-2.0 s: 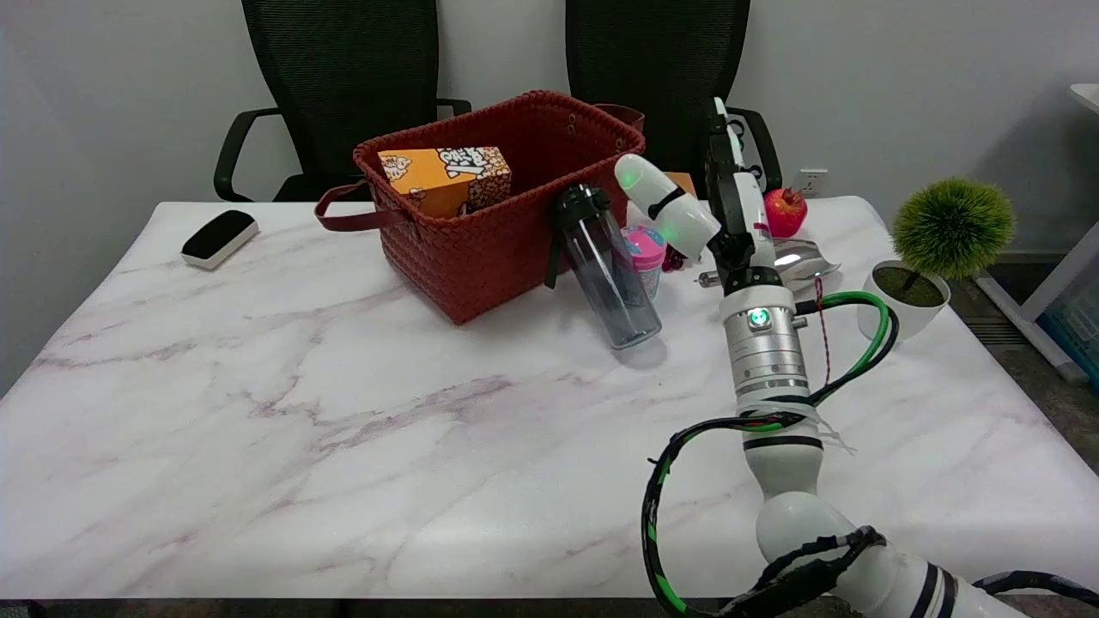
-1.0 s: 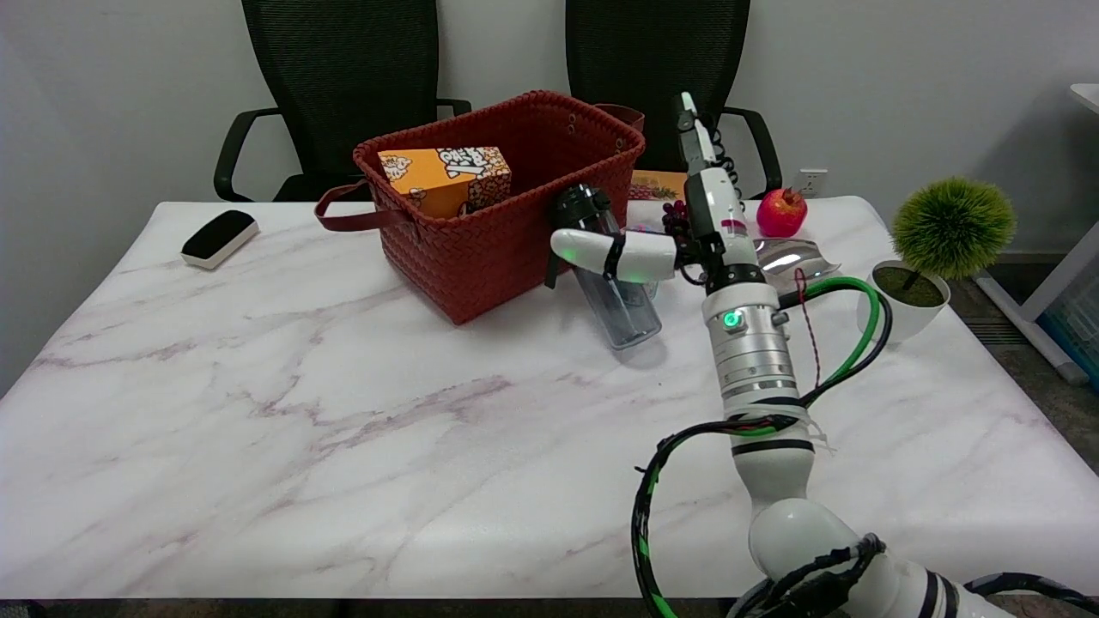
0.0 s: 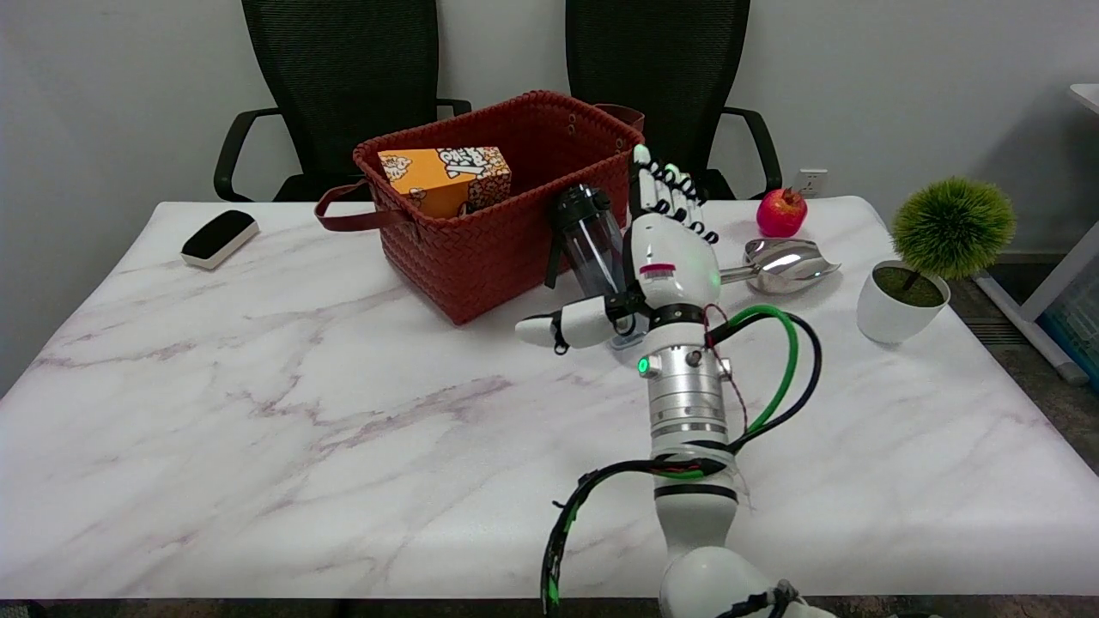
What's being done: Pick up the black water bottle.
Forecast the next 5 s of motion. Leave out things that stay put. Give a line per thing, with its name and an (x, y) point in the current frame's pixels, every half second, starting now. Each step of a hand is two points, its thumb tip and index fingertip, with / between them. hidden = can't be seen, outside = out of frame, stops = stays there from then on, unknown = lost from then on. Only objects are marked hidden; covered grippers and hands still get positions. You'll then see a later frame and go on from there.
white five-fingered robot hand: (519, 330)/(640, 149) (520, 335)/(644, 173) (511, 332)/(635, 188) (493, 318)/(617, 191) (504, 309)/(628, 202) (511, 306)/(635, 212) (516, 304)/(641, 223) (523, 304)/(647, 231) (528, 304)/(651, 236) (534, 304)/(654, 240) (539, 304)/(657, 241)

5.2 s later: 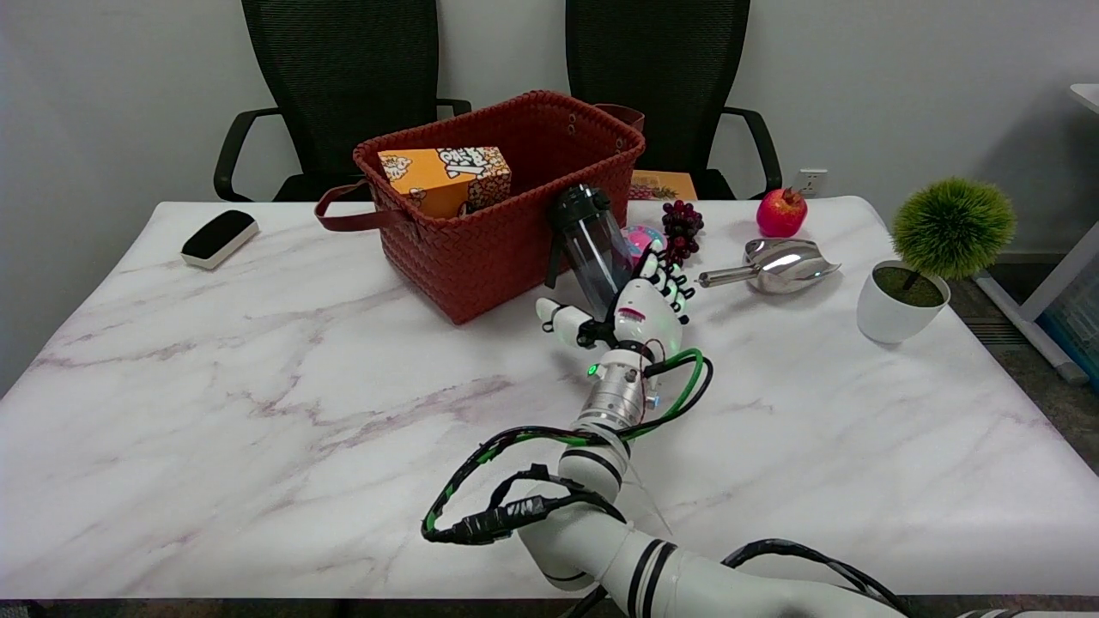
white five-fingered robot hand: (541, 304)/(658, 242) (544, 304)/(659, 245) (553, 309)/(668, 252) (556, 310)/(670, 255) (555, 309)/(669, 254) (559, 312)/(672, 257) (561, 317)/(677, 261) (568, 317)/(678, 260) (577, 313)/(677, 256) (573, 312)/(667, 260) (572, 312)/(652, 275)

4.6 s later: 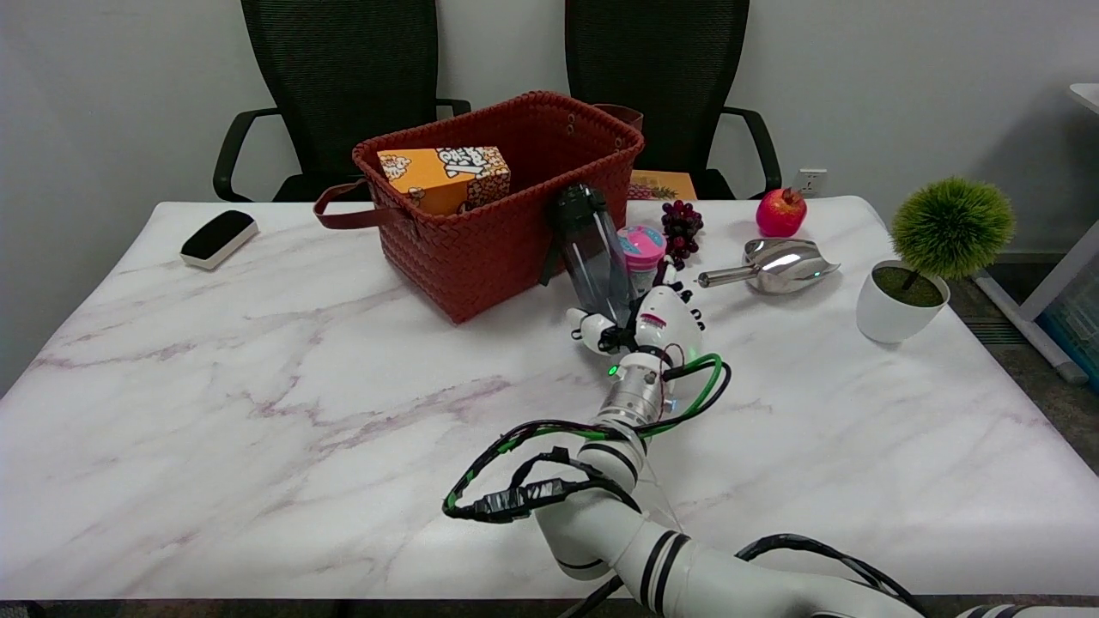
black translucent water bottle: (598, 266) (599, 266) (605, 269) (612, 270) (619, 264) (637, 280) (665, 266) (675, 240) (665, 235) (655, 230) (649, 227)
white five-fingered robot hand: (572, 312)/(665, 261) (572, 312)/(649, 278) (576, 311)/(653, 281) (581, 310)/(658, 279) (587, 302)/(666, 269) (601, 292)/(683, 258) (634, 285)/(723, 244) (647, 266)/(735, 221) (625, 242)/(722, 168) (602, 217)/(710, 114) (589, 203)/(702, 82)

